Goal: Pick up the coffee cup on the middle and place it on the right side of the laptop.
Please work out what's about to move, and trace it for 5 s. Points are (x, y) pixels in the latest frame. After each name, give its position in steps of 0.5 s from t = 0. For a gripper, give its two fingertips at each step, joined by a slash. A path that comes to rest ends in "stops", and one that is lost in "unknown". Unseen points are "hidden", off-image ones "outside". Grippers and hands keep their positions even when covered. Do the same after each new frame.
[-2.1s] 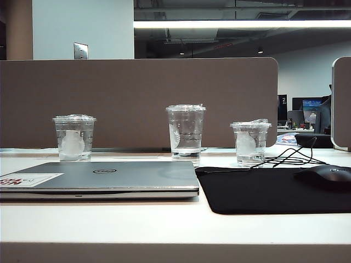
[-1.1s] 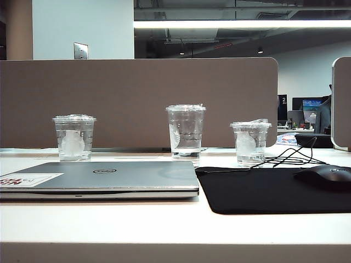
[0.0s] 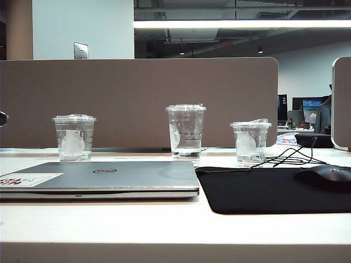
tall clear plastic cup with lid: (186, 133) (186, 133) (186, 133) (186, 133) (186, 133) (183, 133) (180, 132) (178, 131) (177, 131) stops
robot's right gripper: outside outside (233, 68)/(260, 81) (184, 132)/(209, 137) (180, 149)/(206, 152) (177, 148)/(202, 151) (171, 147)/(196, 149) (168, 150)/(193, 152) (168, 148)/(193, 149) (165, 147)/(190, 149) (169, 147)/(186, 149)

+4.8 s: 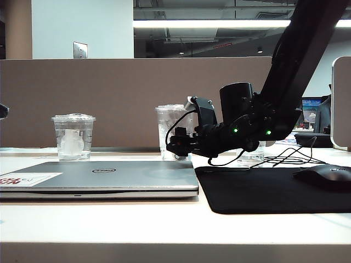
tall clear plastic cup with lid: (175, 133) (179, 124) (193, 116) (226, 114) (237, 126) (238, 139) stops
robot's right gripper: (169, 148)/(186, 149) (169, 136)/(186, 139) (184, 125)/(203, 129) (219, 122)/(240, 125) (228, 138)/(251, 142) (222, 148)/(254, 153) (247, 147)/(285, 154) (296, 86)/(297, 86) (301, 60)/(301, 60) stops

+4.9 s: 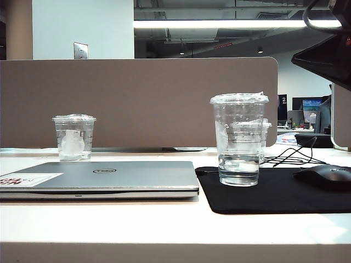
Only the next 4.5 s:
robot's right gripper: (299, 57)/(299, 58) (317, 61)/(318, 62) (332, 98)/(332, 98) outside outside outside outside stops

